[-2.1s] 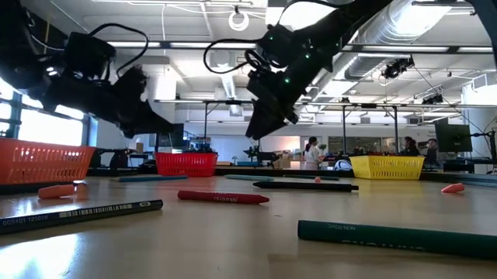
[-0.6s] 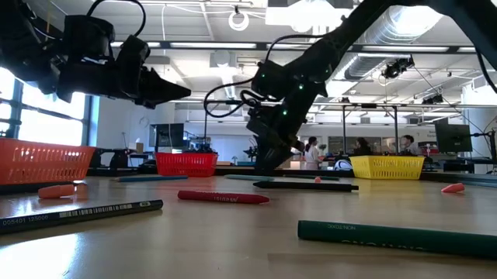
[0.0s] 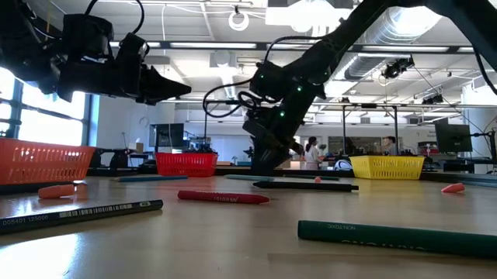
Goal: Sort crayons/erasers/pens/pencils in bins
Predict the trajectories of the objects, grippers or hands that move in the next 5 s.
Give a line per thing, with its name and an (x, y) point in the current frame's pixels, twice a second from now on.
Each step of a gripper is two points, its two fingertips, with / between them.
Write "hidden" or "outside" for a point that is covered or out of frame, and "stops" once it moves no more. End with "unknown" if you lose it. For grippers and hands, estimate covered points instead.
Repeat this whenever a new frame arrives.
teal crayon: (249, 177) (250, 178) (278, 156) (323, 119) (371, 124) (387, 143) (389, 148) hidden hidden hidden hidden
robot's left gripper: (190, 89)/(190, 89) (191, 87)/(191, 87) (201, 67)/(201, 67) (204, 58)/(204, 58) (204, 62)/(204, 62) (205, 66)/(205, 66) (205, 69)/(205, 69) (204, 66)/(204, 66) (204, 74)/(204, 74) (204, 72)/(204, 72) (208, 56)/(208, 56)
robot's right gripper: (253, 174)/(262, 175) (259, 183)/(262, 183) (266, 167)/(267, 167) (323, 116)/(324, 115) (383, 120)/(383, 119) (390, 146)/(390, 145) (394, 149)/(394, 145) (390, 127)/(390, 124) (357, 102)/(357, 102) (325, 87)/(325, 87) (317, 80)/(317, 80)

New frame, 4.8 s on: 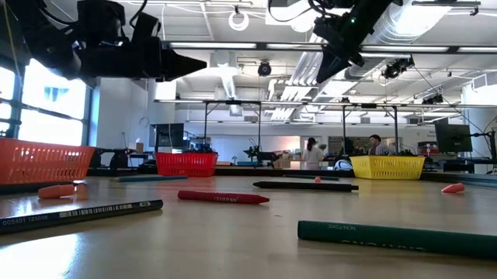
pink cap eraser: (453, 188) (453, 188) (453, 188) (453, 188) (453, 188) (453, 188) (453, 188) (453, 188) (453, 188) (435, 180) (353, 124)
robot's left gripper: (205, 63)/(205, 63) (209, 58)/(209, 58) (209, 65)/(209, 65) (209, 72)/(209, 72) (209, 69)/(209, 69) (212, 63)/(212, 63) (213, 61)/(213, 61) (213, 59)/(213, 59) (214, 56)/(214, 56) (214, 57)/(214, 57) (223, 82)/(223, 82)
robot's right gripper: (318, 82)/(318, 82) (315, 78)/(315, 78) (290, 89)/(290, 89) (367, 108)/(367, 108) (447, 130)/(439, 132) (457, 134)/(446, 135) (455, 161)/(442, 155) (461, 178)/(448, 170) (460, 194)/(453, 188) (452, 190)/(451, 189) (348, 124)/(348, 124)

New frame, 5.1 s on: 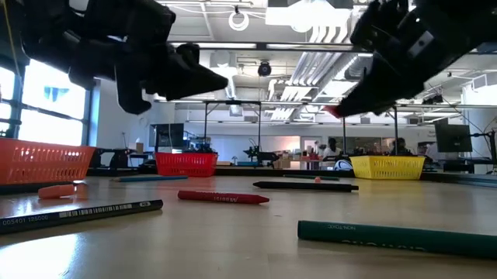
pink cap eraser: (334, 111) (296, 114) (270, 118) (254, 122) (250, 122) (236, 119) (206, 109) hidden hidden hidden hidden
robot's left gripper: (231, 84)/(230, 85) (266, 88)/(264, 99) (264, 112)/(262, 120) (260, 122)/(260, 123) (253, 123)/(253, 123) (236, 116)/(236, 116) (200, 108)/(200, 108) (196, 147)/(196, 147) (189, 152)/(189, 152) (190, 159)/(191, 159) (189, 147)/(192, 148)
robot's right gripper: (333, 113)/(333, 113) (296, 115)/(296, 115) (256, 119)/(255, 119) (253, 124)/(253, 125) (257, 112)/(257, 118) (303, 107)/(302, 107) (313, 96)/(313, 96) (311, 88)/(311, 88) (310, 87)/(310, 87) (308, 82)/(308, 82) (308, 83)/(308, 83)

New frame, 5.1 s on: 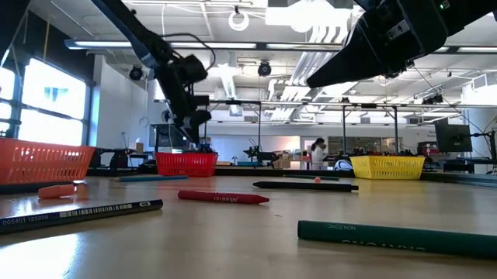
purple crayon: hidden hidden hidden hidden hidden hidden (486, 198) (419, 139) (383, 128) (381, 147) (380, 153)
robot's left gripper: (190, 139)/(193, 140) (211, 95)/(211, 95) (207, 51)/(207, 51) (207, 53)/(207, 53) (206, 61)/(206, 61) (205, 67)/(205, 67) stops
robot's right gripper: (308, 83)/(308, 83) (307, 86)/(307, 86) (304, 86)/(303, 87) (487, 106)/(456, 113) outside outside outside (395, 134)/(394, 133) (362, 136)/(361, 135) (372, 152)/(372, 151) (374, 155)/(374, 154)

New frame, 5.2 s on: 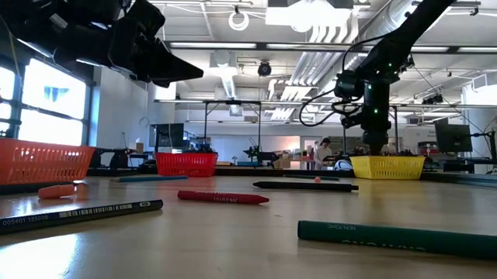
robot's left gripper: (204, 73)/(204, 73) (204, 73)/(204, 73) (203, 73)/(203, 73) (203, 75)/(203, 75) (202, 76)/(202, 76) (164, 80)/(164, 80) (53, 73)/(53, 73) (8, 79)/outside (71, 157)/(16, 153) (61, 195)/(37, 198) (60, 202)/(39, 207)
robot's right gripper: (376, 155)/(376, 152) (388, 148)/(388, 144) (350, 99)/(350, 99) (313, 85)/(313, 85) (314, 67)/(314, 67) (318, 70)/(318, 70) (328, 65)/(328, 65) (331, 65)/(331, 65) stops

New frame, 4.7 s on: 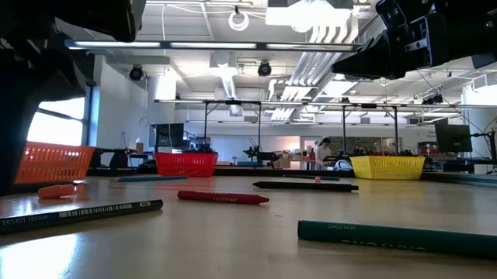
black HB pencil with barcode: (78, 215) (76, 215) (87, 226) (82, 222) (77, 195) (71, 169) (83, 193) (82, 194) (81, 194) (79, 192) (78, 188)
robot's left gripper: (53, 196)/(29, 199) (49, 224)/(23, 235) outside outside outside outside outside (138, 162)/(132, 166) (158, 172)/(155, 176) (140, 201)/(138, 205) (139, 202)/(139, 202)

